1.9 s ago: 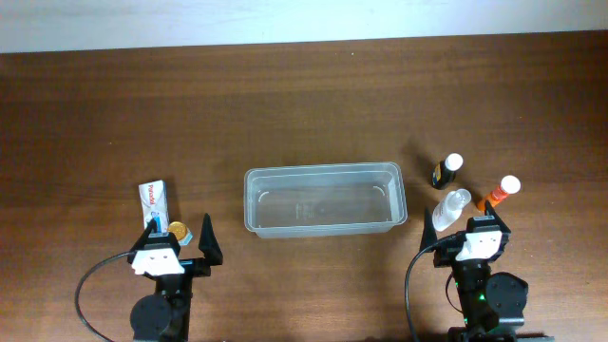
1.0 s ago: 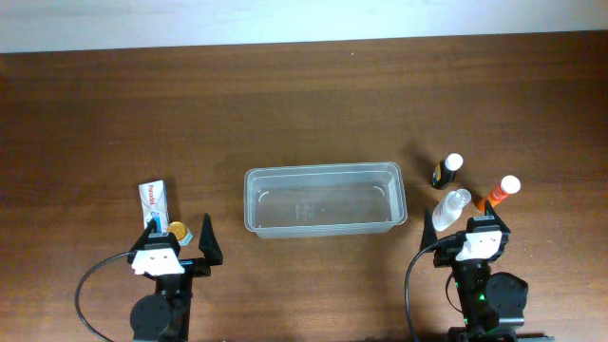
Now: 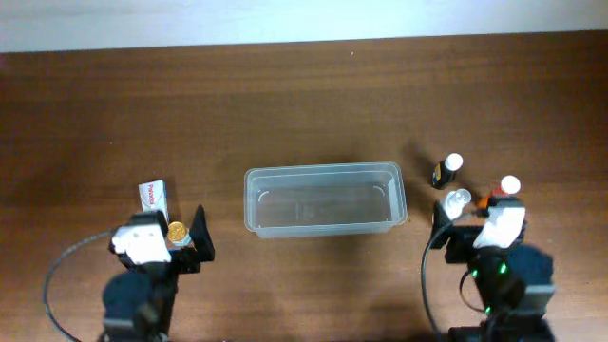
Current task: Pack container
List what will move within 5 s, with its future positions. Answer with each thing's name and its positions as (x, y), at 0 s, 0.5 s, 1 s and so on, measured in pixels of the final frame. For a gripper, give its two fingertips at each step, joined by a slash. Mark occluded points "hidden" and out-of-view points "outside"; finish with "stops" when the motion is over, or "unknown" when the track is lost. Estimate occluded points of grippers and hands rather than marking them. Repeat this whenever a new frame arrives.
white spray bottle: (450, 210) (450, 210) (450, 210) (450, 210) (453, 207) (422, 179) (390, 183) (383, 185) stops
robot's left gripper: (146, 214)/(200, 209) (176, 197)/(225, 195) (180, 201)/(229, 198) stops
robot's right gripper: (437, 205)/(488, 204) (430, 194)/(479, 197) (437, 201)/(474, 209) (448, 203)/(461, 206) (452, 203)/(458, 205) (431, 168)/(438, 168) (387, 180)/(393, 179) (374, 180)/(394, 178) (426, 128)/(463, 132) (445, 151)/(478, 159) (446, 164)/(460, 167)

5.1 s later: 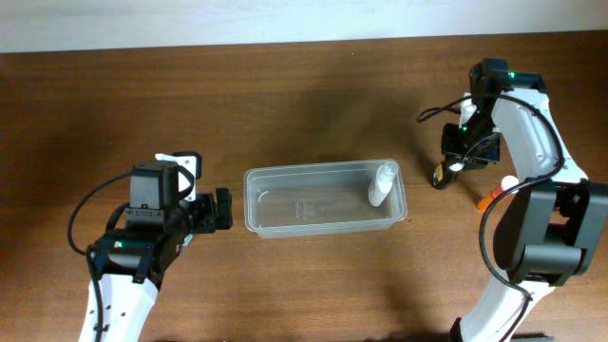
dark bottle with white cap: (447, 172) (442, 176) (427, 183) (391, 198) hidden hidden (386, 210) stops
orange tube with white cap: (499, 194) (499, 194) (499, 194) hidden (499, 194) (499, 194) (499, 194) (498, 194) (496, 195) (481, 182) (408, 178)
robot's right gripper: (446, 165)/(459, 167) (448, 168)/(454, 169) (429, 180)/(437, 179) (392, 196)/(399, 195) (384, 209)/(391, 208) (379, 209)/(398, 207) (489, 142)/(523, 155) (487, 183)/(513, 198) (491, 192)/(497, 196) (488, 184)/(494, 186) (402, 180)/(408, 179)

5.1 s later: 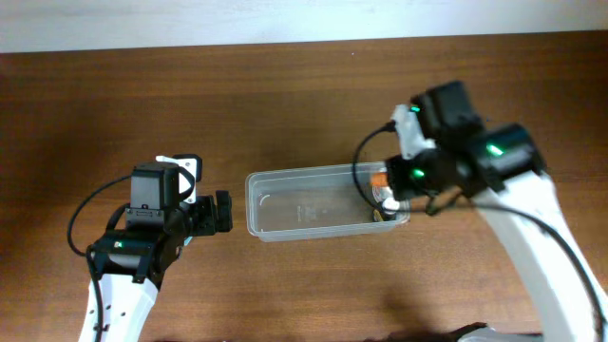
orange tube with white cap: (390, 178) (373, 177) (371, 178) (363, 180) (360, 179) stops
white Panadol box: hidden hidden hidden hidden hidden hidden (155, 210) (155, 210) (151, 192) (145, 161) (257, 162)
robot's left gripper: (181, 205)/(229, 202) (181, 205)/(229, 202) (181, 205)/(229, 202) (181, 206)/(229, 203) (181, 206)/(229, 203) (173, 215)/(223, 211) (123, 202)/(170, 183) (140, 222)/(181, 204) (149, 220)/(168, 212) (138, 189)/(153, 183) (257, 163)/(267, 170)
robot's right gripper: (389, 180)/(395, 179) (367, 178)/(372, 177) (367, 180)/(379, 177) (365, 181)/(380, 176) (361, 158)/(378, 152) (484, 130)/(519, 137) (477, 168)/(506, 178) (469, 174)/(498, 184) stops

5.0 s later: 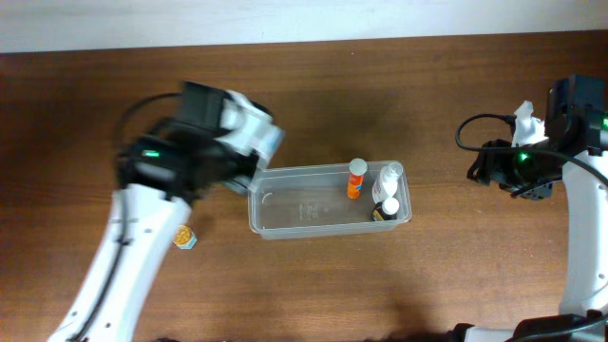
white Panadol box: (256, 160) (278, 197) (289, 214) stops
small jar with gold lid: (183, 237) hidden (183, 237) (183, 237) (184, 237) (185, 239) hidden hidden hidden (322, 199) (322, 199)
robot's left gripper: (248, 159)/(259, 165) (288, 200)/(294, 207) (262, 179)/(286, 200) (136, 180)/(190, 170) (164, 244)/(208, 229) (183, 247)/(198, 242) (189, 203)/(206, 200) (299, 176)/(316, 182) (322, 192)/(342, 197) (271, 161)/(310, 164) (164, 155)/(215, 143)
robot's right gripper: (469, 174)/(498, 184) (469, 174)/(498, 184) (469, 175)/(498, 184) (469, 175)/(498, 184) (469, 175)/(498, 184) (469, 175)/(497, 184) (469, 175)/(497, 184) (468, 175)/(497, 184) (468, 175)/(498, 184) (455, 168)/(485, 174) (421, 144)/(469, 142)

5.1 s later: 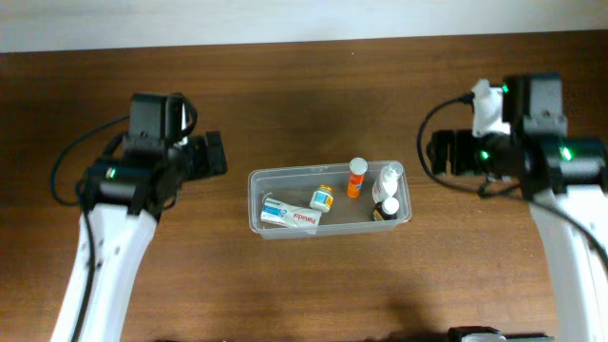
robot's left gripper: (163, 159)/(216, 150) (146, 250)/(201, 244) (145, 275)/(201, 269) (145, 275)/(201, 269) (145, 275)/(200, 268) (145, 275)/(200, 269) (139, 248)/(190, 235) (152, 220)/(204, 218) stops
robot's right gripper: (430, 150)/(481, 149) (454, 233)/(512, 232) (456, 244)/(513, 244) (429, 210)/(480, 203) (418, 213)/(467, 203) stops

